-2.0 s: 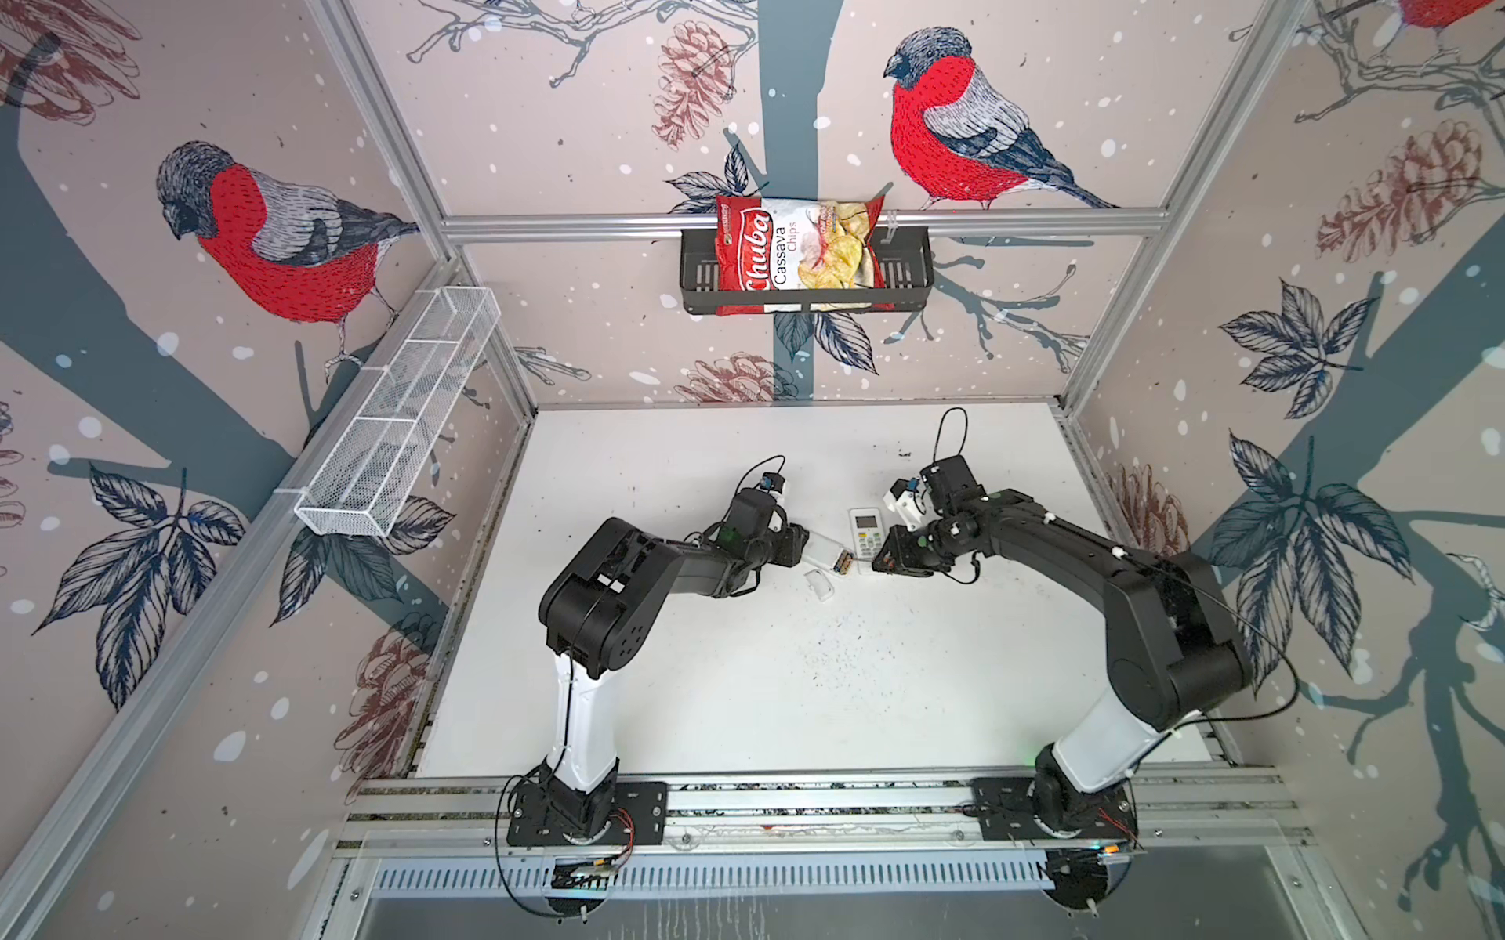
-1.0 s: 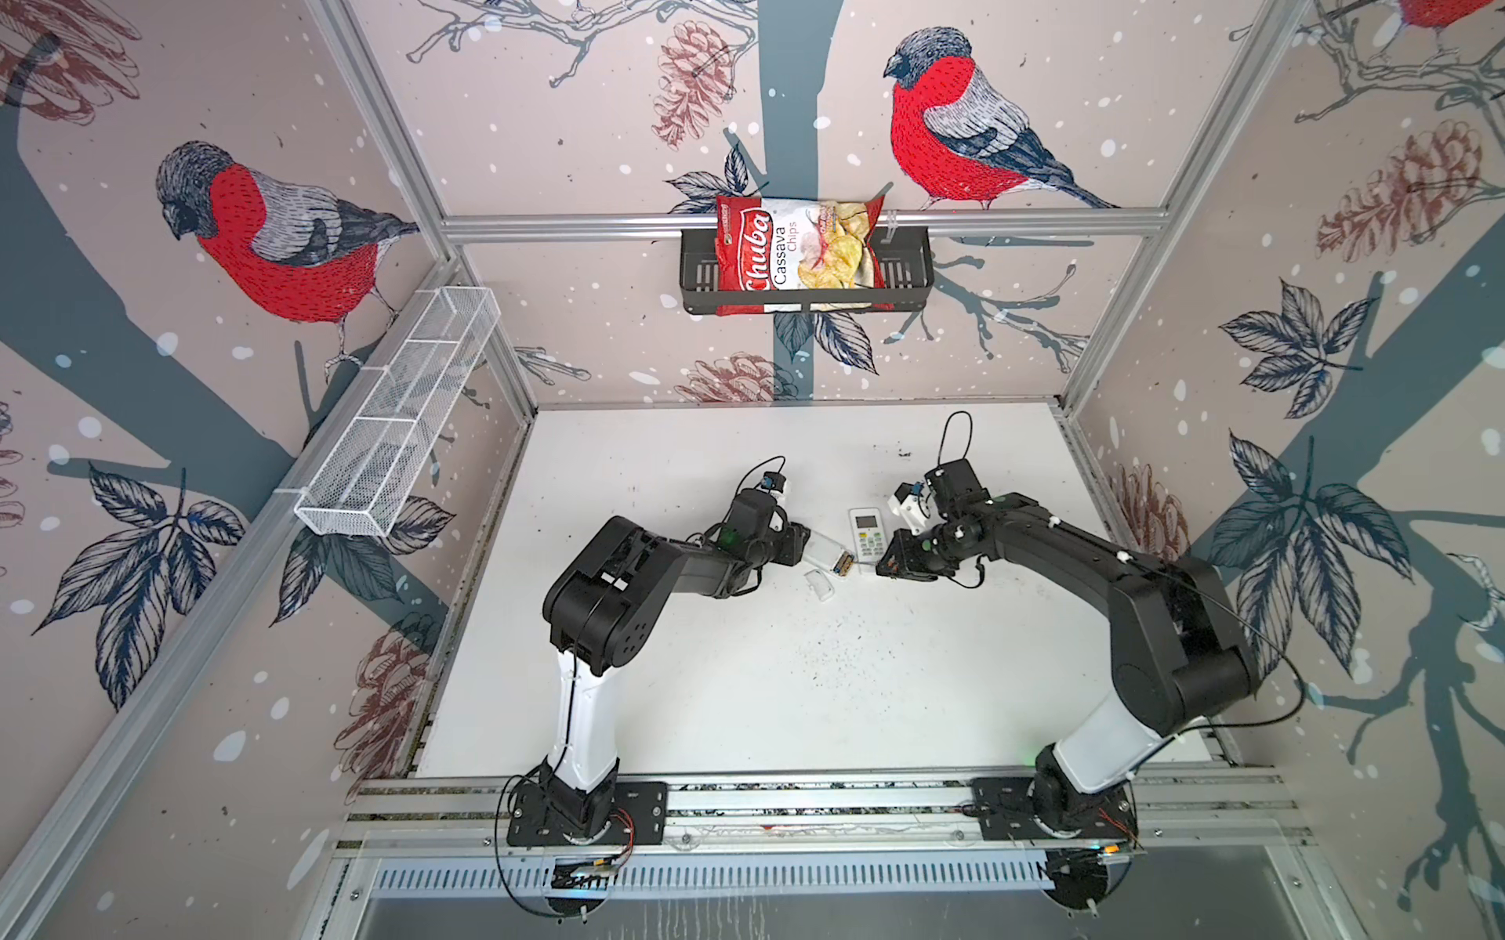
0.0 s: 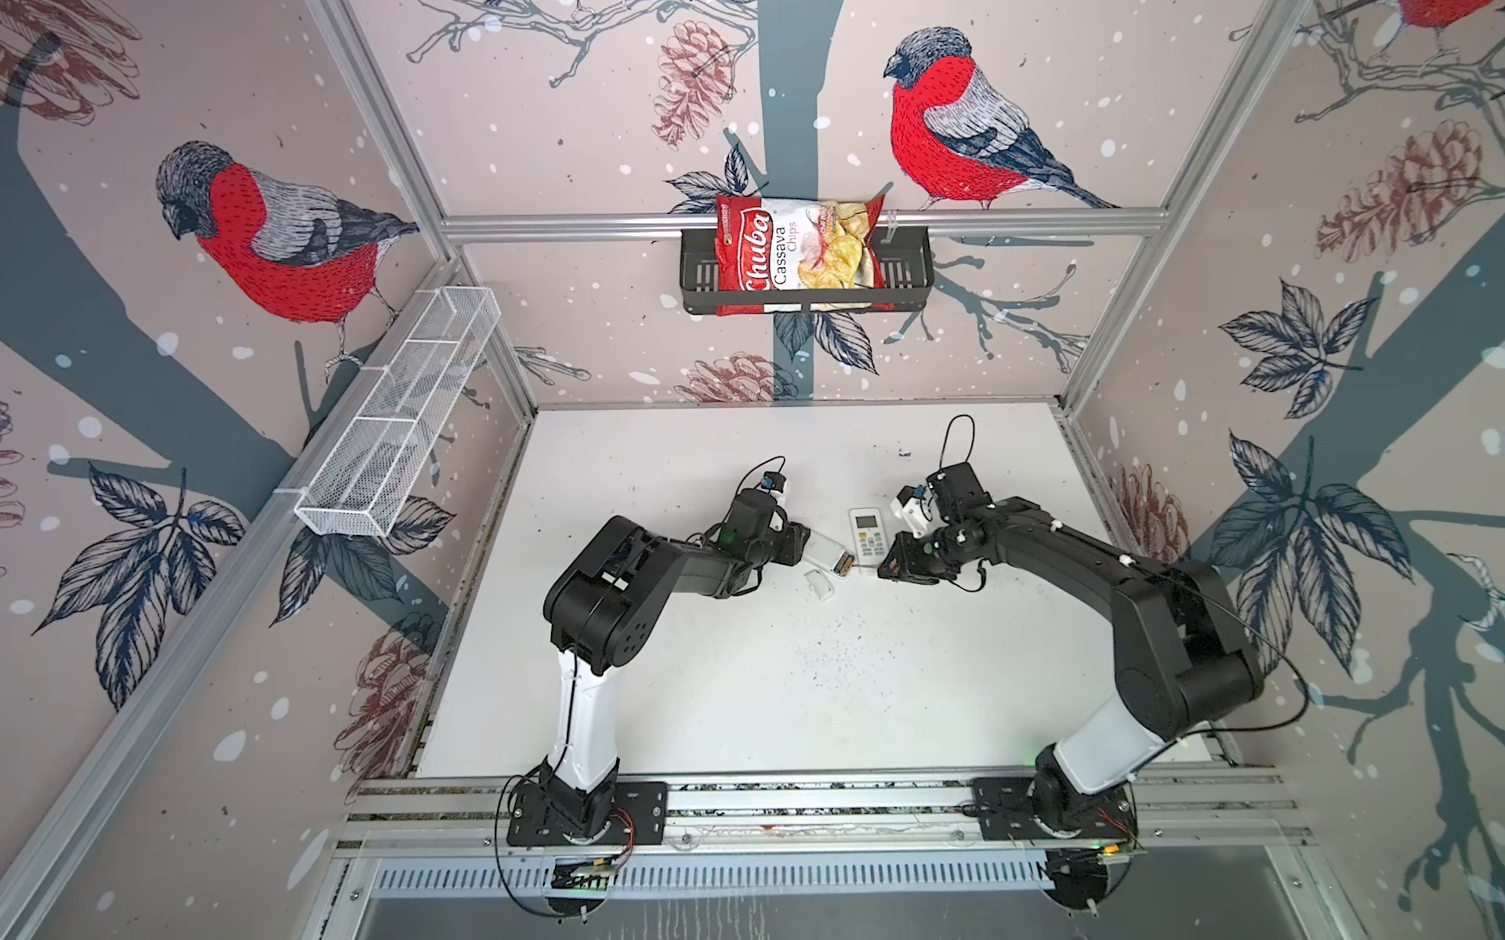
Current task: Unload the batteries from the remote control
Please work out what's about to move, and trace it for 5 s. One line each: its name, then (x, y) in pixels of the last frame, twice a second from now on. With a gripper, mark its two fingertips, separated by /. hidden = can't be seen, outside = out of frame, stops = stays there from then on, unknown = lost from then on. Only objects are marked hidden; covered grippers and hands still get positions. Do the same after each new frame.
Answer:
orange-handled screwdriver: (889, 569) (889, 569) (889, 567) (890, 561) (885, 568) (889, 567) (888, 569) (884, 569) (887, 565) (905, 555) (939, 566)
robot's left gripper: (787, 532)/(809, 536) (787, 532)/(809, 536) (786, 532)/(809, 536) (788, 530)/(810, 534) (788, 531)/(810, 534) (789, 530)/(810, 534) (789, 530)/(811, 534) (789, 530)/(811, 534) (789, 530)/(810, 534) (764, 528)/(811, 534) (749, 527)/(797, 532)
robot's right gripper: (878, 574)/(887, 575) (878, 574)/(886, 576) (879, 570)/(888, 572) (879, 565)/(887, 567) (875, 573)/(883, 575) (880, 572)/(889, 574) (879, 572)/(888, 574) (875, 573)/(883, 575) (874, 569)/(882, 571) (899, 550)/(908, 552) (941, 560)/(951, 564)

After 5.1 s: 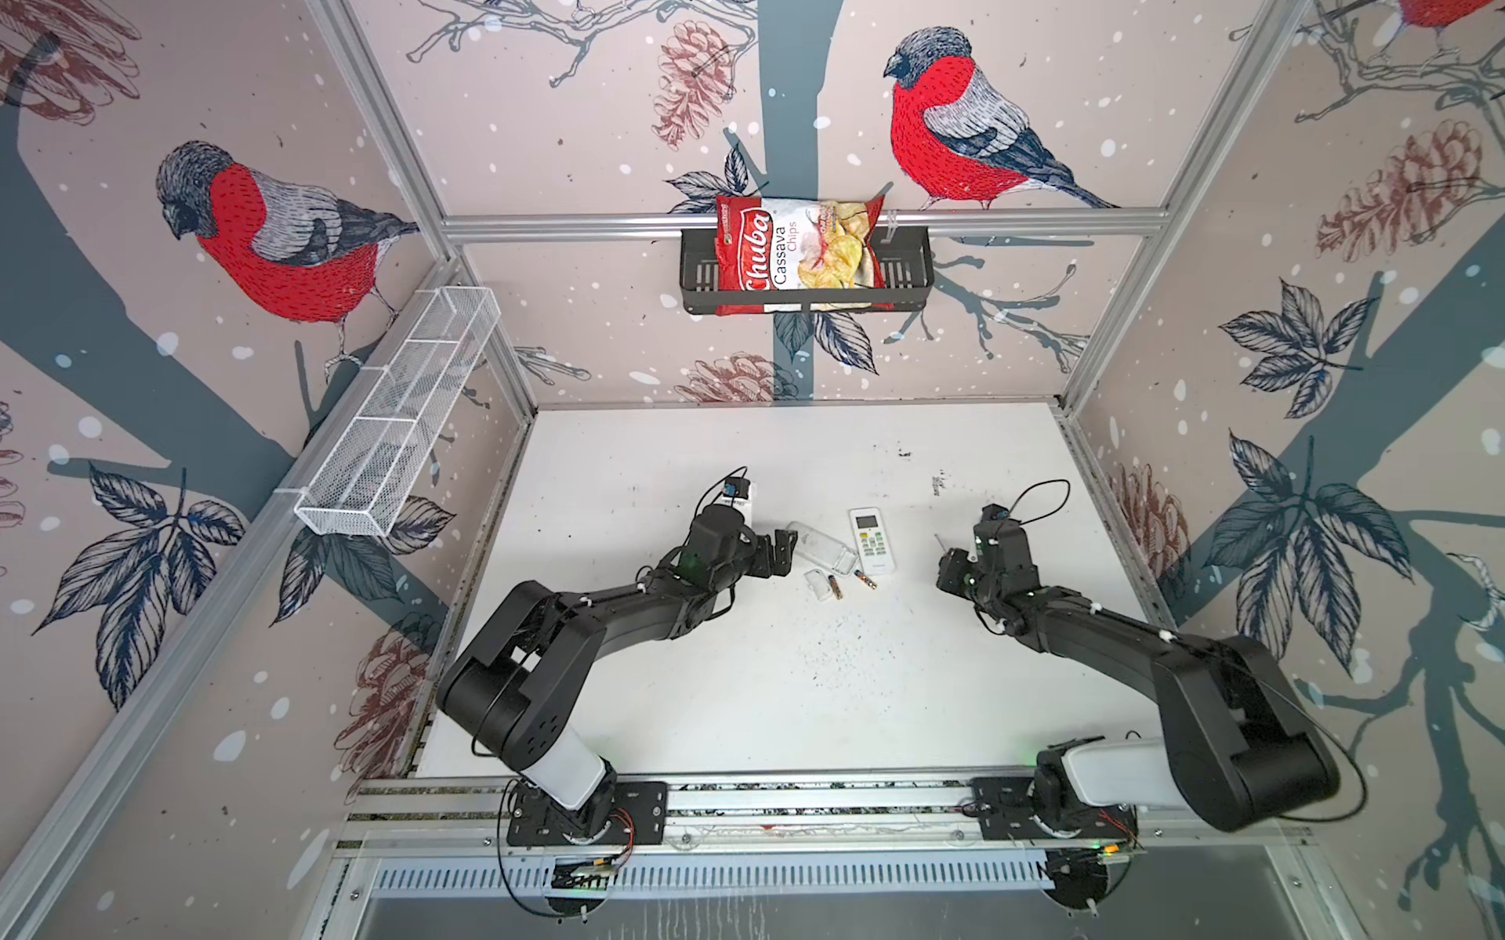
white remote control with display: (870, 540) (870, 540) (870, 540) (870, 540) (870, 540) (872, 540) (874, 538) hidden hidden (847, 491) (826, 450)
robot's left gripper: (747, 529)/(795, 535) (746, 529)/(794, 537) (788, 519)/(835, 527) (841, 505)/(886, 512) (854, 518)/(896, 525) (860, 518)/(891, 523) (861, 519)/(896, 526) (860, 526)/(897, 536) (865, 527)/(893, 535) (844, 466)/(872, 470) (830, 424)/(842, 423)
robot's right gripper: (942, 562)/(952, 565) (927, 563)/(946, 570) (934, 549)/(968, 563) (953, 536)/(991, 557) (947, 534)/(987, 555) (946, 534)/(986, 554) (946, 533)/(987, 553) (945, 534)/(985, 554) (949, 536)/(990, 558) (940, 516)/(975, 527) (847, 469)/(865, 457)

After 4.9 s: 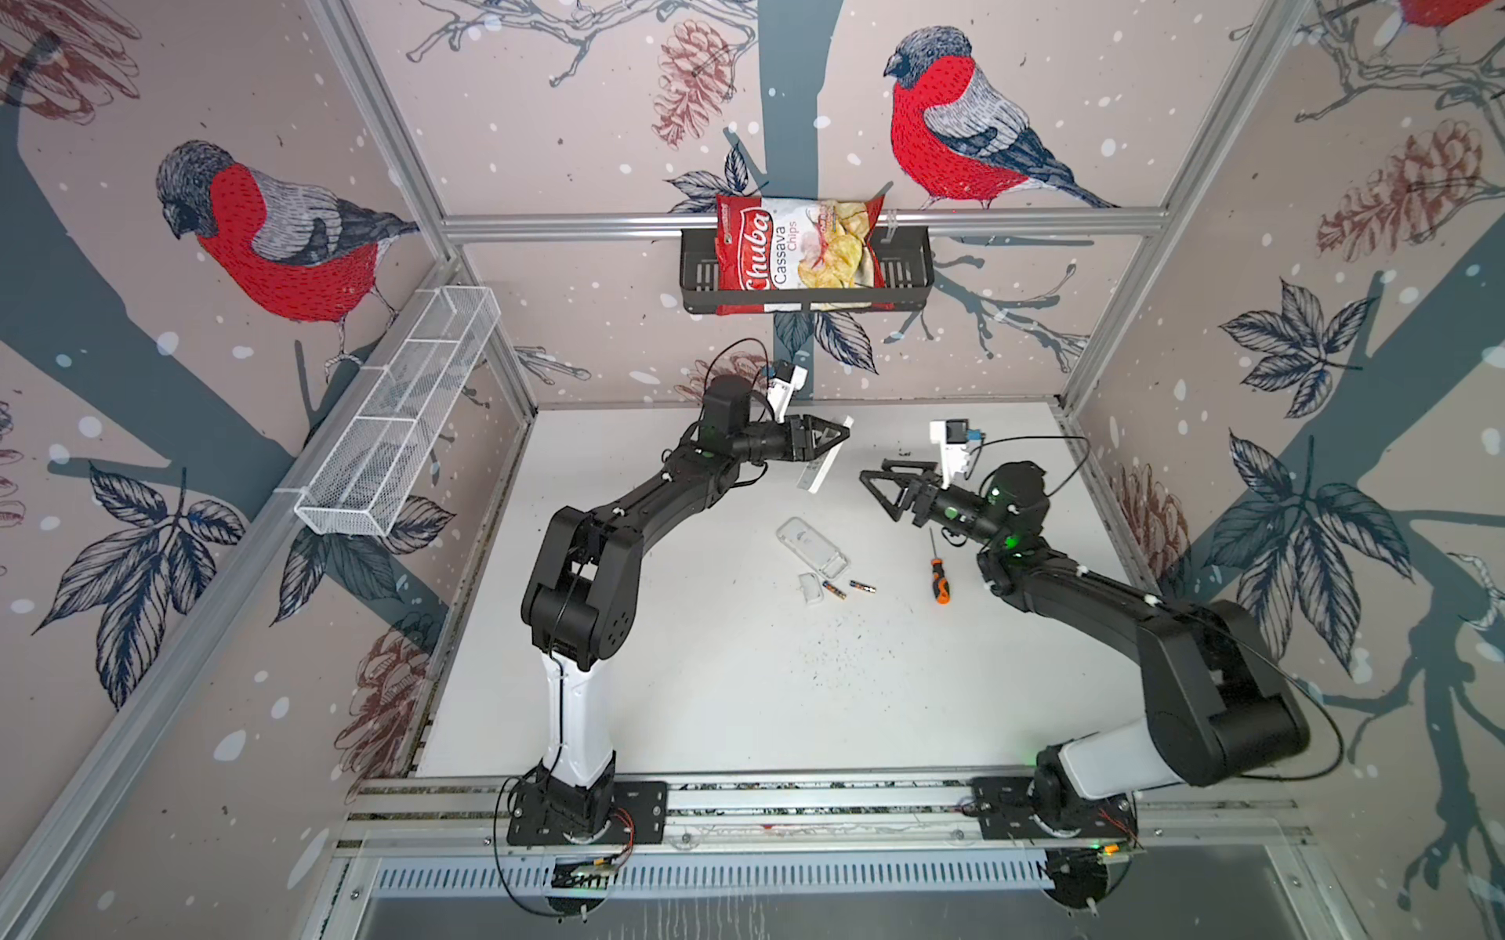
white remote control with display: (830, 454) (811, 435) (806, 430) (804, 428) (807, 429) (797, 458) (767, 522) (743, 584) (744, 583) stops
white battery cover: hidden hidden hidden hidden hidden (790, 503) (780, 546) (767, 604) hidden (777, 578) (774, 571)
robot's left gripper: (833, 433)/(848, 433) (824, 409)/(828, 409) (822, 406)/(822, 406) (817, 402)/(817, 403) (815, 404)/(816, 404) (728, 413)/(754, 407) (664, 508)/(708, 490) (629, 550)/(677, 530) (630, 557)/(679, 539) (695, 551)/(748, 555) (723, 570)/(769, 586)
robot's right gripper: (863, 475)/(883, 465) (803, 445)/(817, 432) (794, 435)/(798, 425) (795, 433)/(795, 429) (797, 433)/(798, 428) (790, 450)/(803, 444) (748, 564)/(766, 546) (734, 603)/(751, 579) (764, 601)/(788, 569) (791, 560)/(820, 535) (810, 525)/(840, 510)

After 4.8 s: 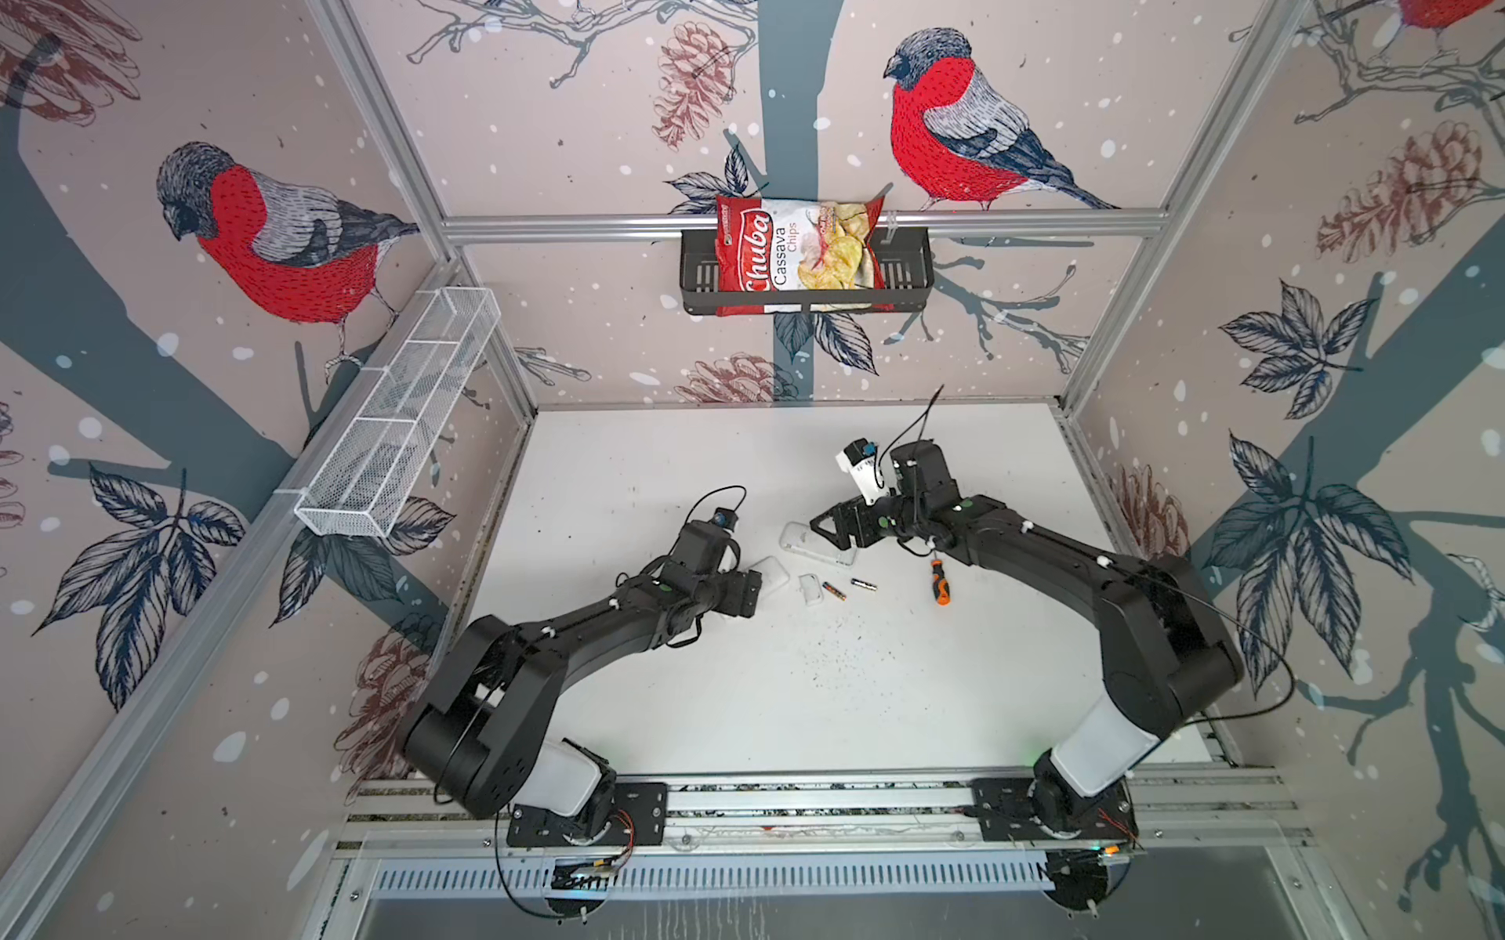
white remote control with display: (755, 585) (755, 585) (755, 585) hidden hidden hidden hidden hidden hidden (821, 538) (821, 538)
white battery cover: (774, 571) (774, 571) hidden hidden hidden hidden hidden hidden hidden (844, 531) (844, 531)
robot's left gripper: (713, 571)/(760, 584) (723, 575)/(768, 594) (736, 586)/(762, 598) (732, 588)/(767, 603) (735, 596)/(771, 608) (731, 607)/(768, 615) (736, 612)/(762, 616) (760, 582)/(788, 595) (797, 537)/(817, 560) (804, 533)/(822, 559) (810, 531)/(828, 557)
robot's right gripper: (811, 524)/(843, 510) (806, 520)/(834, 505) (803, 520)/(830, 504) (807, 517)/(835, 503) (806, 519)/(834, 506) (803, 521)/(831, 507) (801, 522)/(829, 507) (817, 511)/(844, 506) (848, 516)/(876, 517) (857, 520)/(884, 520) (843, 520)/(863, 519)

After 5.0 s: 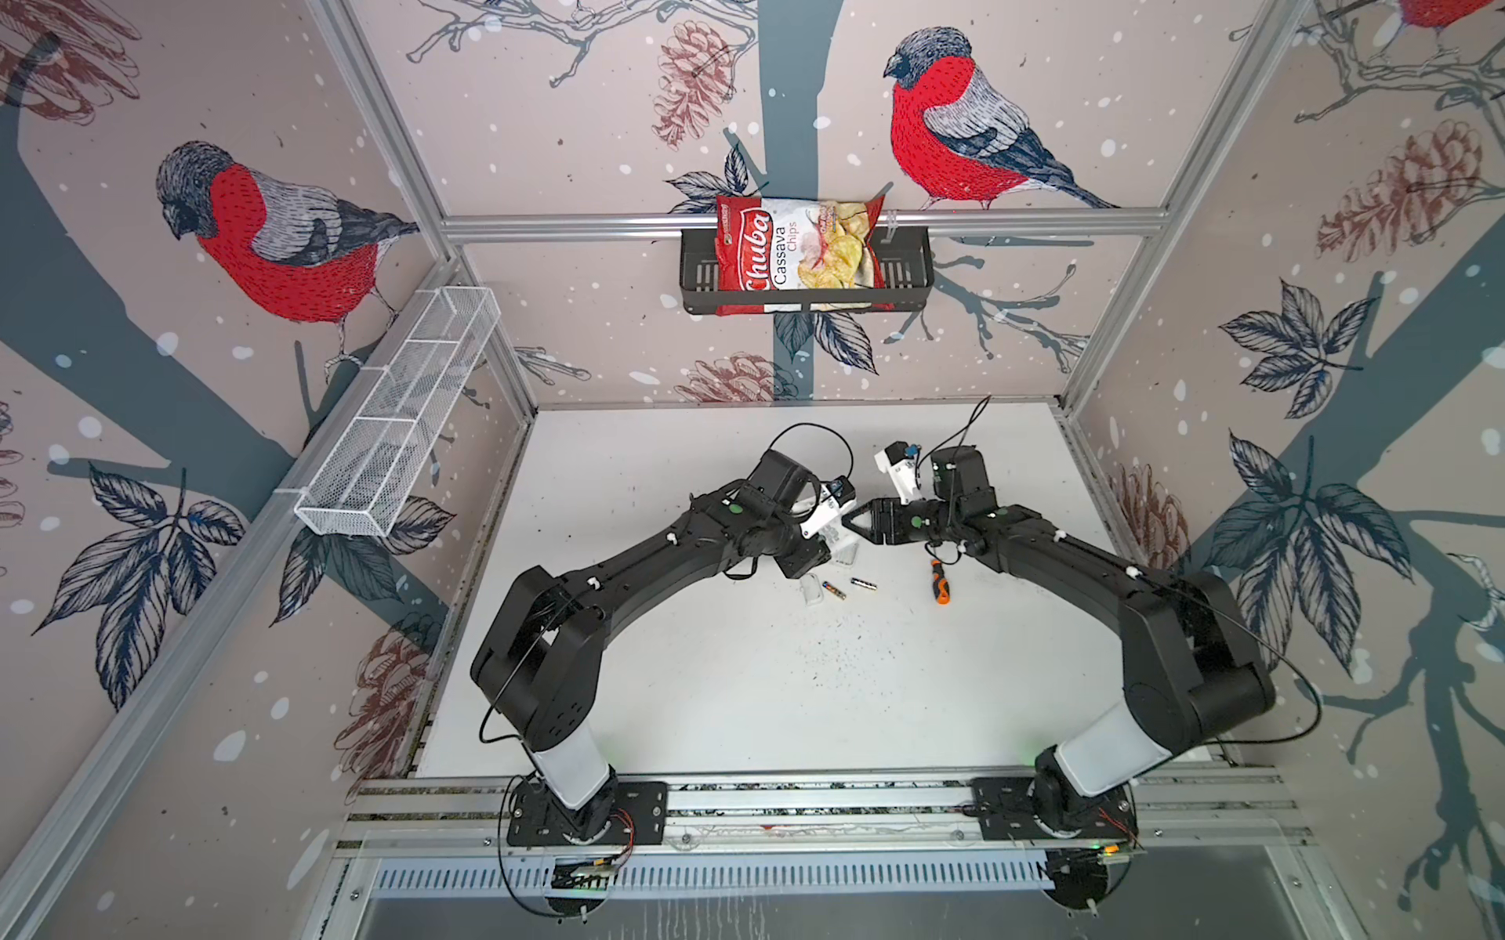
white remote control with display: (821, 538) (821, 536) (821, 536) (821, 536) (821, 536) (821, 538) (823, 542) (823, 531) (830, 506) stops
white battery cover: (844, 531) (847, 526) (847, 526) (847, 526) (847, 526) (852, 523) (863, 504) (890, 511) (894, 534) stops
robot's left gripper: (810, 531)/(828, 557) (808, 533)/(825, 558) (809, 532)/(826, 557) (808, 534)/(826, 558) (808, 533)/(826, 558) (805, 534)/(823, 558) (803, 540)/(821, 564) (799, 527)/(818, 550) (810, 497)/(826, 520) (811, 490)/(824, 512) (806, 513)/(820, 536)
robot's right gripper: (844, 520)/(862, 519) (851, 514)/(861, 513) (858, 512)/(869, 511) (863, 513)/(873, 512) (853, 522)/(869, 521) (858, 517)/(864, 516) (862, 508)/(865, 507) (887, 519)/(890, 519) (891, 530)/(900, 531) (894, 523)/(912, 525) (907, 522)/(935, 527)

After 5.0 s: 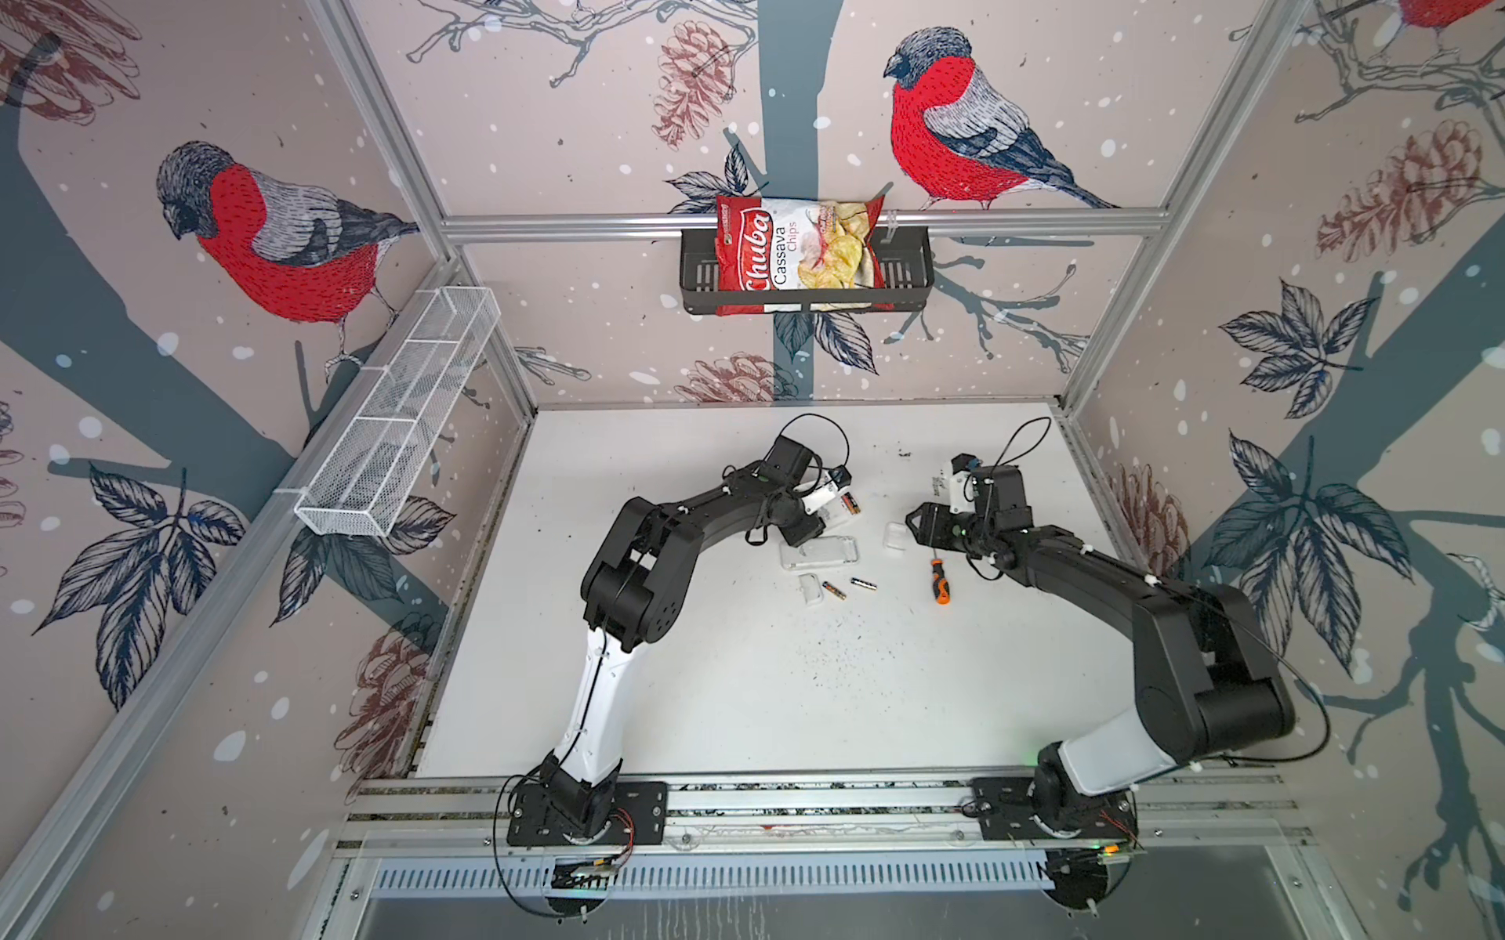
orange-handled screwdriver: (938, 566) (938, 566) (927, 561) (908, 540) (869, 505) (826, 488) (814, 496) (807, 500) (798, 506) stops
robot's left gripper: (807, 511)/(820, 534) (801, 531)/(816, 554) (787, 519)/(816, 555) (776, 478)/(820, 507) (761, 458)/(793, 461) (764, 475)/(781, 478) (755, 494)/(774, 495) (777, 490)/(791, 489) (789, 489)/(794, 488) (789, 494)/(790, 493) (781, 483)/(782, 483)
robot's right gripper: (907, 520)/(935, 524) (920, 567)/(947, 573) (916, 574)/(928, 576) (914, 561)/(927, 562) (867, 521)/(876, 516) (827, 515)/(835, 508) (818, 520)/(829, 512) (809, 524)/(821, 515) (801, 529)/(812, 520) (801, 532)/(811, 523) (827, 519)/(847, 508)

